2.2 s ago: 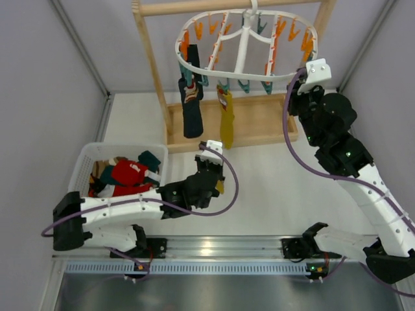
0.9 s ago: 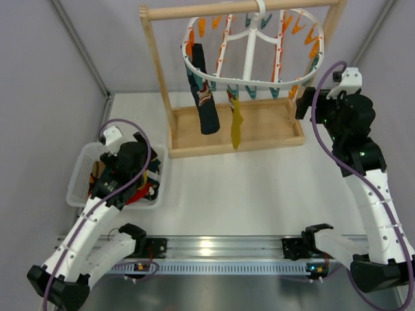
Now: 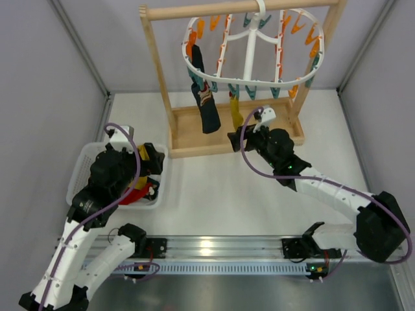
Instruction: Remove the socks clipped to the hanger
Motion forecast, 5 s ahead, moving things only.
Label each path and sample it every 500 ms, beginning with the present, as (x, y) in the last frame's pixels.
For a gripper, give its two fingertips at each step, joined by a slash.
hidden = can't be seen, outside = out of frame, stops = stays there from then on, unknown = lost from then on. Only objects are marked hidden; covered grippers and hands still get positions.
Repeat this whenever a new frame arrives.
yellow sock: (236, 117) (234, 119) (237, 128) (236, 131) (235, 132) (235, 133) (239, 148) (244, 160) (209, 169) (155, 171) (127, 169)
navy patterned sock: (206, 108) (198, 108) (204, 107) (201, 107) (201, 107) (202, 107) (200, 106) (201, 107) (200, 104) (200, 106) (197, 103)
robot's left gripper: (138, 154)/(163, 154) (146, 145)/(169, 145) (199, 115)/(220, 117) (224, 94)/(252, 96) (225, 89)/(247, 91) (229, 87)/(239, 87) (230, 86)/(238, 87) (203, 99)/(230, 101) (137, 128)/(166, 125) (83, 152)/(107, 134) (72, 167)/(93, 145)
robot's right gripper: (228, 133)/(245, 127) (228, 128)/(234, 126) (232, 132)/(232, 131) (230, 134)/(230, 134) (228, 136)/(229, 136) (228, 137)/(229, 137) (239, 145)/(239, 145) (244, 155)/(244, 155) (213, 160)/(213, 159) (150, 163)/(150, 163) (121, 168)/(121, 167)

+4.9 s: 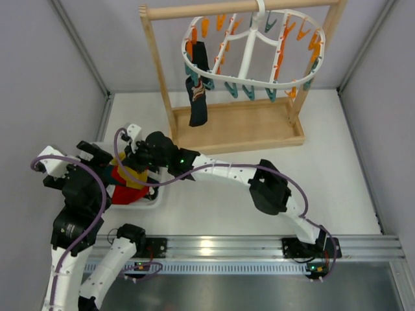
yellow sock: (126, 168) (137, 174) (141, 176) stops
navy patterned sock: (196, 102) (201, 107) (197, 103) (198, 104) (203, 106) (217, 113) (222, 123) (224, 128) (226, 130) (230, 149) (242, 166)
navy patterned sock: (200, 67) (199, 68) (200, 67) (199, 67) (200, 68) (200, 69) (196, 74) (196, 79) (196, 80) (196, 80) (192, 78)
robot's left gripper: (72, 167)/(93, 145) (77, 163)/(99, 143) (88, 156)/(112, 139) (103, 149)/(128, 137) (111, 147)/(137, 138) (150, 130)/(171, 127) (187, 90)/(203, 85) (214, 90)/(228, 89) (212, 87)/(224, 87) (215, 85)/(220, 86) (194, 101)/(214, 103)
robot's right gripper: (121, 165)/(121, 165) (141, 193)/(151, 174) (178, 145)/(197, 131) (188, 122)/(209, 115) (200, 119)/(201, 118) (215, 128)/(215, 128) (221, 144)/(221, 144) (221, 151)/(221, 151) (221, 152)/(222, 152) (222, 158)/(222, 157) (234, 166)/(234, 166)

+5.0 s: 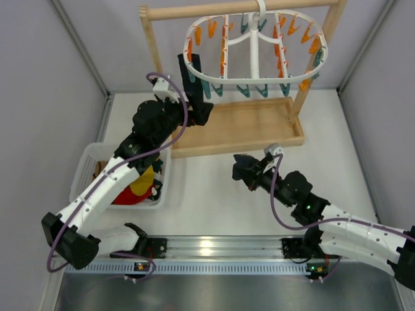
navy patterned sock: (243, 167) (219, 161) (158, 160) (115, 161) (115, 167) stops
navy patterned sock: (192, 78) (200, 70) (199, 70) (198, 71) (197, 73) (197, 73) stops
robot's left gripper: (190, 103)/(211, 104) (132, 147)/(159, 142) (83, 181)/(103, 166) (81, 183)/(101, 167) (83, 182)/(103, 167) (131, 162)/(156, 156) (184, 152)/(206, 152) (149, 153)/(174, 154) (141, 165)/(167, 166) stops
robot's right gripper: (235, 166)/(235, 166) (210, 159)/(210, 158) (134, 162)/(134, 161) (118, 185)/(123, 167) (147, 169)/(157, 146) (207, 167)/(223, 154) (244, 162)/(262, 151) (216, 140)/(233, 136) (190, 98)/(206, 92) (191, 97)/(204, 92) (195, 99)/(195, 99)

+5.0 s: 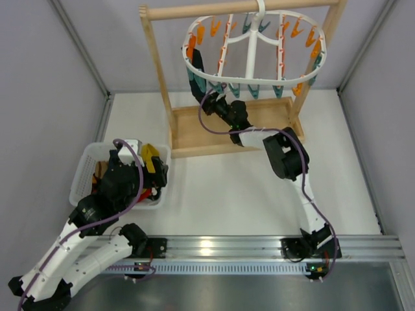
navy patterned sock: (197, 76) (200, 88) (205, 103) (206, 112) (212, 117) (213, 108) (189, 101) (202, 112) (221, 112) (217, 118) (208, 121)
robot's left gripper: (142, 165)/(167, 166) (141, 165)/(166, 166) (138, 164)/(164, 165) (134, 164)/(160, 163) (131, 164)/(157, 163) (129, 164)/(155, 162) (125, 164)/(151, 160) (126, 164)/(151, 160) (139, 160)/(163, 158) (173, 109)/(194, 108) (159, 92)/(183, 89)
robot's right gripper: (195, 98)/(196, 98) (198, 118)/(198, 118) (207, 133)/(207, 133) (207, 146)/(207, 146) (216, 151)/(217, 150) (221, 139)/(222, 139) (181, 131)/(181, 131) (208, 144)/(208, 143) (238, 136)/(239, 136) (226, 148)/(226, 148) (203, 150)/(203, 150)

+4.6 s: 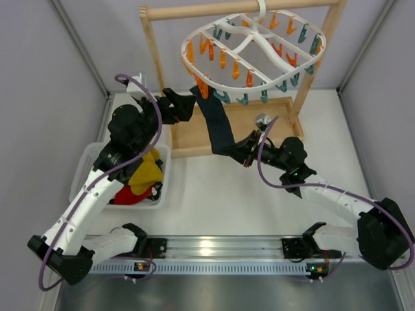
navy patterned sock: (215, 119) (205, 121) (223, 126) (222, 126) (224, 128) (226, 130) (228, 131) (228, 132) (229, 132) (232, 144) (239, 170)
robot's left gripper: (172, 98)/(194, 96) (157, 89)/(181, 87) (184, 83)/(202, 86) (197, 78)/(208, 81) (200, 79)/(211, 83) (206, 77)/(214, 83) (210, 77)/(216, 84) (212, 80)/(218, 86) (217, 85)/(222, 89) (218, 85)/(220, 87) (217, 84)/(220, 86)
robot's right gripper: (222, 149)/(222, 149) (206, 155)/(206, 155) (225, 157)/(225, 157) (228, 157)/(228, 157) (229, 159)/(229, 159) (231, 162)/(231, 162) (233, 163)/(233, 162) (233, 163)/(233, 163) (233, 163)/(233, 163) (234, 164)/(234, 164) (236, 167)/(236, 166)

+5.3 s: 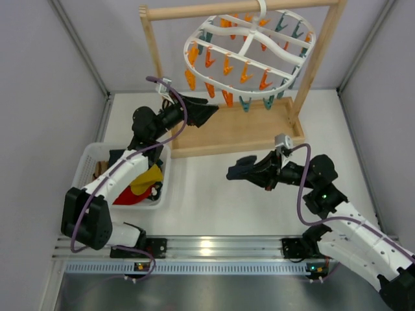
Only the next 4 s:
navy patterned sock: (241, 168) (244, 182) (163, 153) (131, 174) (132, 177) stops
robot's left gripper: (207, 100)/(217, 105) (164, 134)/(183, 129) (60, 152)/(87, 135) (61, 163)/(90, 147) (100, 159)/(128, 153) (133, 165)/(157, 163) (127, 163)/(152, 161) stops
robot's right gripper: (238, 172)/(238, 172) (231, 163)/(231, 163) (150, 151)/(150, 150) (118, 184)/(124, 170) (155, 171)/(164, 152) (263, 149)/(288, 146) (300, 158)/(329, 158) (304, 163)/(333, 163) (305, 165)/(334, 165)

